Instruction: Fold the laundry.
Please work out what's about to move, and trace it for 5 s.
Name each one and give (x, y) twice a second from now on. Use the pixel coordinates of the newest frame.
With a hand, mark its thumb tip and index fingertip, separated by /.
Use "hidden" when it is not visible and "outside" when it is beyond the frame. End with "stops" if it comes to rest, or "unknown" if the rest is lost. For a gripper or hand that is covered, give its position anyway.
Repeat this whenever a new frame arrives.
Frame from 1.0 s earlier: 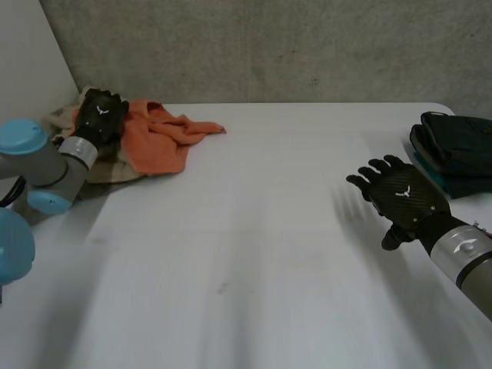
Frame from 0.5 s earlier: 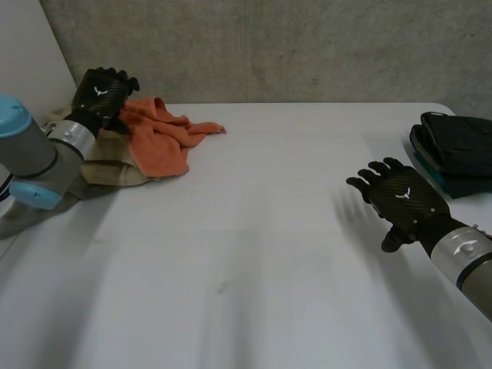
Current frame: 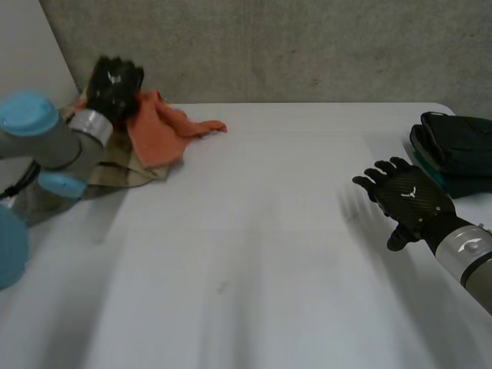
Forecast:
orange towel: (154, 128) (210, 179) (266, 229) (290, 250) (292, 250) (295, 127) (308, 250) (308, 252) (293, 222) (281, 161) (268, 101)
left robot hand: (136, 110)/(141, 79) (175, 144)/(189, 95) (214, 178)/(236, 111) (239, 254)/(265, 191) (250, 252)/(268, 207) (184, 83)/(189, 58) (187, 189)/(197, 156) (171, 189)/(179, 159) (171, 205)/(186, 153) (158, 165)/(169, 121) (145, 124)/(152, 89)
right robot hand: (391, 246)/(354, 180) (401, 241)/(365, 172) (410, 236)/(376, 164) (372, 224)/(325, 165) (316, 200)/(286, 172) (362, 105)/(349, 72) (363, 270)/(321, 203) (396, 242)/(353, 191) (375, 193)/(355, 169) (377, 168)/(360, 140) (379, 142)/(365, 112)

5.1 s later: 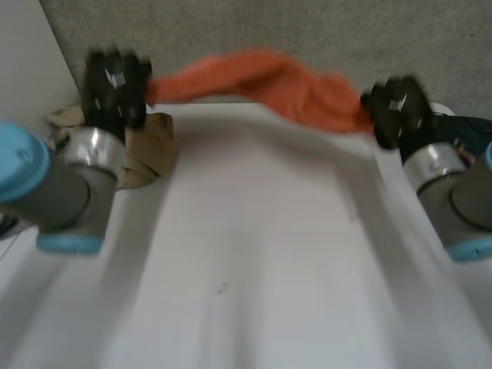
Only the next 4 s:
orange towel: (265, 88) (267, 187) (270, 178) (274, 149) (281, 209) (277, 4) (269, 184) (264, 108) (259, 31)
left robot hand: (142, 116)/(148, 83) (155, 197)/(163, 165) (143, 171)/(150, 137) (98, 124)/(102, 94) (127, 168)/(134, 151) outside (144, 224)/(157, 201) outside outside
right robot hand: (380, 137)/(366, 106) (394, 221)/(363, 178) (370, 183)/(347, 143) (418, 120)/(403, 94) (435, 184)/(406, 164) outside (396, 220)/(377, 196) outside outside

